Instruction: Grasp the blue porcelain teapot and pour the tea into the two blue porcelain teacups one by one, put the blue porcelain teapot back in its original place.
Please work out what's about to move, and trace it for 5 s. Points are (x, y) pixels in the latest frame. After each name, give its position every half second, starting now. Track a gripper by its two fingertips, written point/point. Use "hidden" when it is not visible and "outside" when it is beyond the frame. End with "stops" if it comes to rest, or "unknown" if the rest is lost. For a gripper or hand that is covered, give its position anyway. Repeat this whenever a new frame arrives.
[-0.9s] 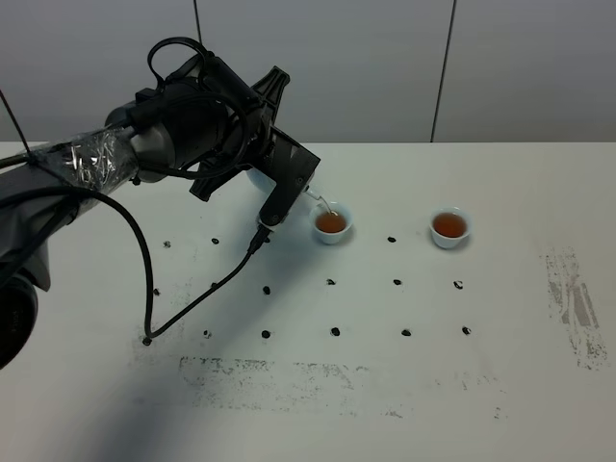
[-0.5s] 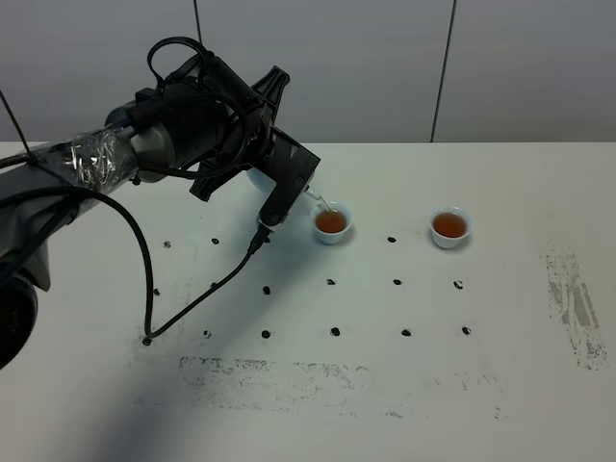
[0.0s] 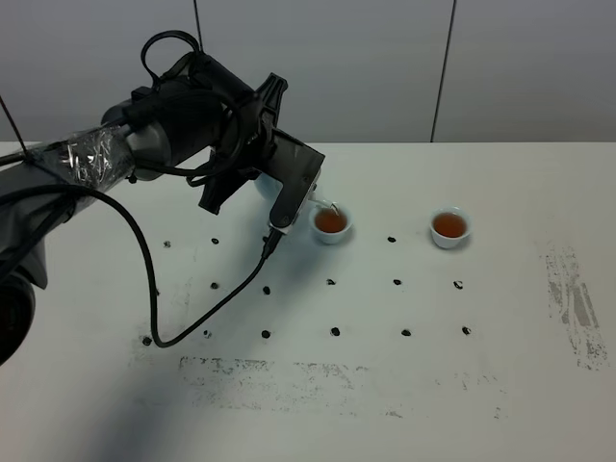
pale blue porcelain teapot: (280, 178) (271, 188) (258, 156) (256, 210) (252, 208) (241, 204) (231, 200) (219, 244) (207, 289) (205, 307) (204, 305)
black robot gripper: (240, 177)/(244, 167) (230, 185)/(234, 176) (223, 169)/(223, 159) (231, 240)/(221, 232) (230, 242)/(220, 234) (220, 240)/(208, 232) (209, 238)/(197, 230) (197, 282)/(185, 274) (185, 325)/(173, 319) (184, 343)/(172, 336) (182, 340)/(171, 333)

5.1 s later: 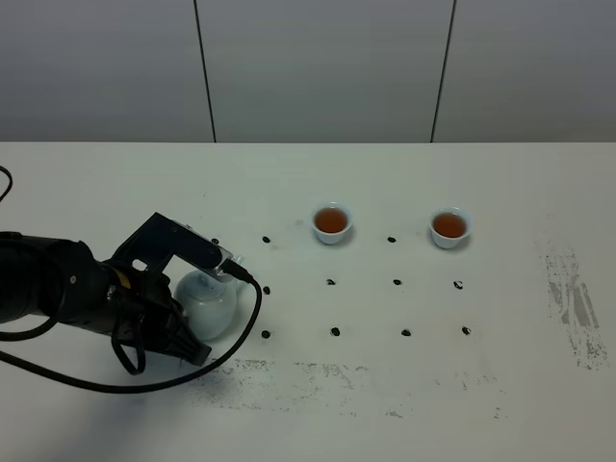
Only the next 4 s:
black robot gripper: (182, 340)/(170, 332) (178, 346)/(163, 336) (180, 345)/(156, 324) (164, 322)/(137, 287) (91, 301)/(56, 267) outside outside outside outside

